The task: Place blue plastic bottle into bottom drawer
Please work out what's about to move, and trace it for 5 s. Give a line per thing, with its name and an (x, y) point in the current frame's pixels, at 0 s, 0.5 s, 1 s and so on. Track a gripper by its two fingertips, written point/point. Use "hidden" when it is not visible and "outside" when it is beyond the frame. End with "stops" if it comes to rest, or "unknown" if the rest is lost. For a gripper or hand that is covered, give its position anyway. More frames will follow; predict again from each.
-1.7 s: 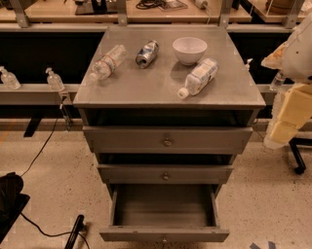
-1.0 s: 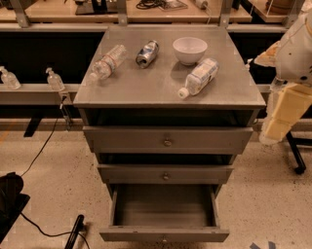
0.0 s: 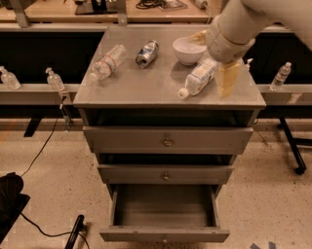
clear plastic bottle with white cap and blue-white label: (200, 78) (198, 77) (197, 76) (197, 75) (205, 66) (220, 58) (247, 60) (241, 60) (249, 79) (260, 101) (257, 104)
robot gripper with yellow fingers: (188, 39)/(224, 95) (184, 52)/(213, 92) (180, 65)/(203, 89) (179, 74)/(197, 88) (187, 63)/(204, 78) (203, 49)/(216, 67) (233, 43)/(239, 67) (226, 43)/(234, 67) (235, 60)/(239, 82) (248, 80)/(251, 101) (253, 81)/(253, 105)

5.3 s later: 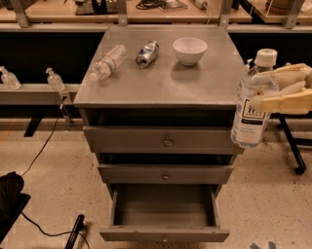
clear plastic bottle with white cap and blue-white label: (253, 101) (244, 113) (232, 139) (222, 169) (216, 181) (210, 184) (203, 186) (204, 188) (203, 188) (203, 194) (195, 210)
robot gripper with yellow fingers: (254, 77)/(252, 104) (245, 92)/(242, 114) (236, 123)/(231, 141) (225, 154)/(217, 172) (219, 167)/(210, 185) (214, 169)/(205, 188) (207, 173)/(198, 192) (206, 176)/(199, 194) (206, 176)/(198, 194) (205, 182)/(198, 200) (199, 199)/(193, 216)

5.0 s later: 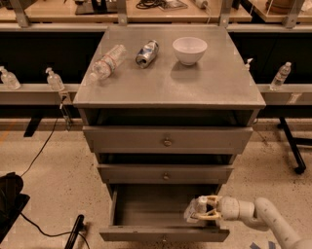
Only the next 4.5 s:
clear plastic bottle with white cap and blue-white label: (195, 210) (199, 205) (200, 203) (199, 204) (198, 205) (196, 205) (194, 205) stops
robot gripper with yellow fingers: (199, 199)/(193, 216) (202, 195)/(196, 210) (202, 194)/(196, 209) (201, 195)/(195, 210) (199, 195)/(193, 210) (197, 195)/(192, 210) (195, 196)/(190, 210) (202, 194)/(195, 217) (209, 191)/(199, 225) (214, 190)/(202, 231)

